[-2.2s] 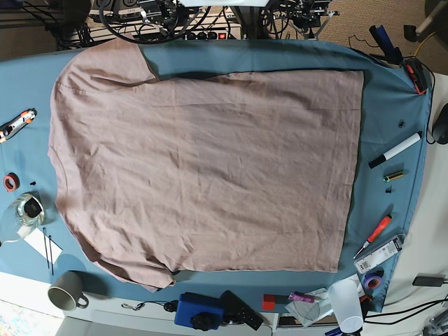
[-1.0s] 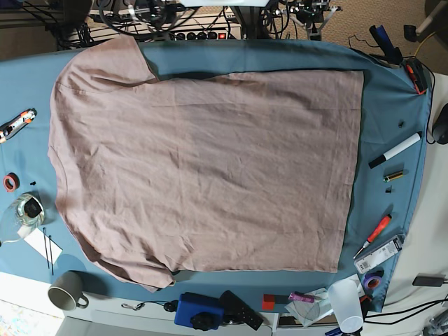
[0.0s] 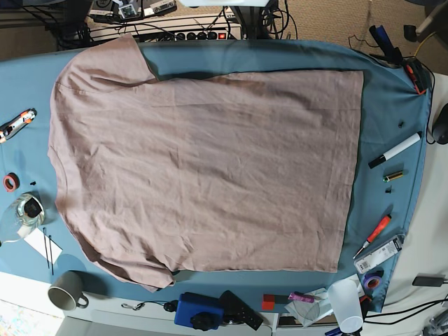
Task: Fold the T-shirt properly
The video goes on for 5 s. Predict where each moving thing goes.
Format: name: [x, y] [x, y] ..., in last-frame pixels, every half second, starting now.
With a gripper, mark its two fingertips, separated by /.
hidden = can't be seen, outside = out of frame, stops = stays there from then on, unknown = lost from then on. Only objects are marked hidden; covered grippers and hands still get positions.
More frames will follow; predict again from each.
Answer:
robot's left gripper: outside [364, 12]/[363, 12] [375, 23]/[374, 22] [375, 23]/[374, 23] [375, 23]/[374, 23] [375, 29]/[375, 29] [376, 30]/[376, 30] [377, 33]/[376, 33] [378, 60]/[377, 60] [376, 94]/[370, 95] [361, 88]/[356, 89]
robot's right gripper: outside [83, 35]/[83, 35] [55, 56]/[54, 56] [69, 58]/[49, 61] [84, 55]/[67, 54] [83, 58]/[66, 56] [81, 66]/[67, 62] [113, 52]/[101, 51] stops

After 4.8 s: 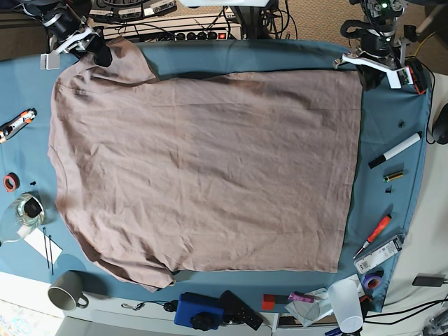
dusty pink T-shirt: [199, 169] [199, 169] [199, 169] [199, 168] [198, 167] [198, 166] [197, 166] [197, 159] [196, 150] [196, 143] [195, 145]
robot's left gripper: [373, 89]/[368, 91] [355, 91]/[351, 93] [333, 87]/[333, 87] [338, 84]/[337, 85] [356, 82]/[355, 82] [378, 90]/[361, 95] [351, 83]/[337, 88] [344, 84]/[342, 84] [346, 80]/[345, 80] [363, 62]/[361, 62] [364, 68]/[363, 68]
robot's right gripper: [115, 54]/[103, 53] [115, 54]/[103, 53] [111, 53]/[106, 52] [98, 51]/[98, 50] [84, 50]/[83, 50] [85, 49]/[84, 49] [85, 49]/[84, 49] [85, 49]/[84, 49] [79, 50]/[78, 50] [59, 35]/[58, 35] [57, 48]/[56, 48]

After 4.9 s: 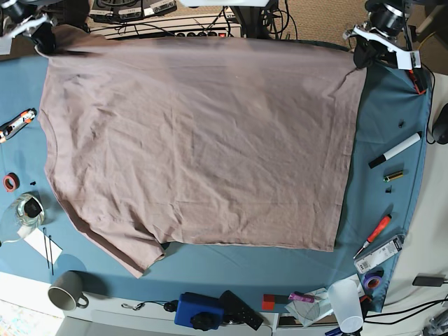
dusty pink T-shirt: [196, 143] [193, 153] [192, 161] [192, 168] [191, 173] [191, 179] [191, 182] stops
robot's left gripper: [363, 68]/[362, 68] [367, 86]/[366, 86] [367, 113]/[366, 113] [370, 126]/[369, 126] [375, 153]/[374, 154] [353, 179]/[351, 178] [350, 191]/[348, 191] [348, 192]/[347, 192] [344, 199]/[343, 199] [355, 198]/[340, 197] [354, 193]/[337, 191]
robot's right gripper: [57, 45]/[56, 44] [57, 65]/[56, 65] [73, 95]/[72, 95] [65, 113]/[64, 113] [69, 133]/[68, 133] [79, 158]/[78, 158] [77, 162]/[76, 162] [74, 174]/[73, 174] [71, 173]/[70, 173] [77, 174]/[67, 170] [51, 181]/[42, 177]

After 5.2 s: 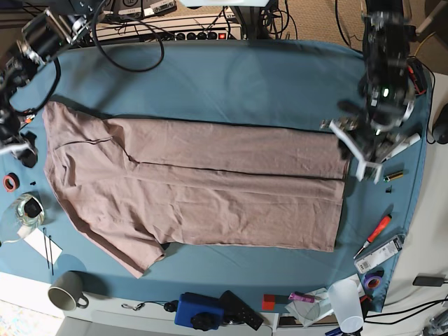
dusty pink T-shirt: [190, 183] [190, 183] [190, 183] [190, 183] [190, 183] [190, 183] [190, 183] [189, 181] [188, 175] [194, 153] [197, 132]
robot's left gripper: [357, 166]/[341, 163] [406, 113]/[388, 111] [404, 105]/[386, 103] [404, 112]/[386, 111] [392, 149]/[375, 149] [360, 154]/[347, 156] [351, 155]/[341, 157] [340, 149]/[339, 149] [347, 141]/[345, 141] [361, 113]/[359, 113] [369, 93]/[367, 93]
robot's right gripper: [40, 163]/[32, 158] [38, 114]/[30, 109] [53, 107]/[44, 100] [70, 125]/[61, 118] [71, 124]/[62, 118] [72, 124]/[63, 118] [71, 123]/[63, 118] [67, 119]/[66, 118] [53, 117]/[51, 116] [56, 97]/[55, 97] [57, 73]/[56, 73]

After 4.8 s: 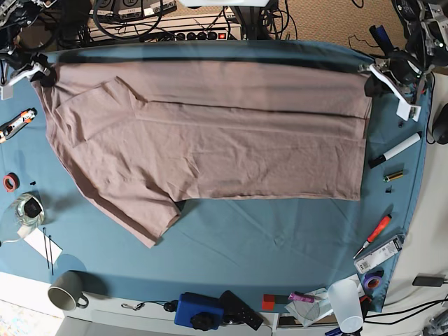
robot's left gripper: [371, 99]/[370, 99] [368, 92]/[367, 92] [375, 99]/[361, 97] [377, 124]/[362, 120] [352, 135]/[336, 130] [343, 150]/[327, 144] stops
robot's right gripper: [56, 80]/[55, 79] [57, 72]/[56, 72] [45, 88]/[38, 86] [33, 155]/[24, 153] [76, 203]/[66, 204] [88, 200]/[78, 203] [91, 191]/[90, 192] [77, 196]/[76, 196] [89, 208]/[77, 212] [102, 193]/[93, 196] [91, 185]/[90, 185]

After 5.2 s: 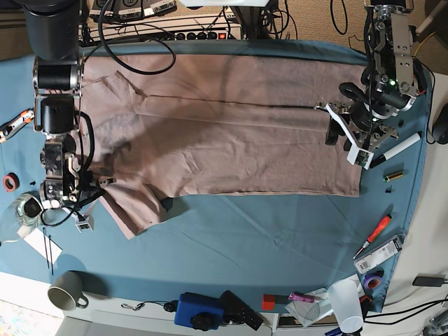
robot's left gripper: [343, 151]/[327, 145] [342, 153]/[326, 147] [337, 152]/[321, 147] [334, 152]/[318, 147] [334, 152]/[318, 147] [334, 152]/[318, 147] [334, 152]/[318, 147] [334, 152]/[318, 147] [334, 152]/[318, 147] [334, 152]/[318, 147] [338, 167]/[322, 162]
robot's right gripper: [90, 180]/[90, 180] [79, 159]/[78, 159] [70, 158]/[62, 161] [72, 192]/[61, 194] [101, 181]/[90, 182] [100, 172]/[99, 172] [107, 140]/[106, 141] [104, 141]/[94, 146] [90, 192]/[79, 194] [107, 178]/[97, 180] [109, 175]/[98, 176]

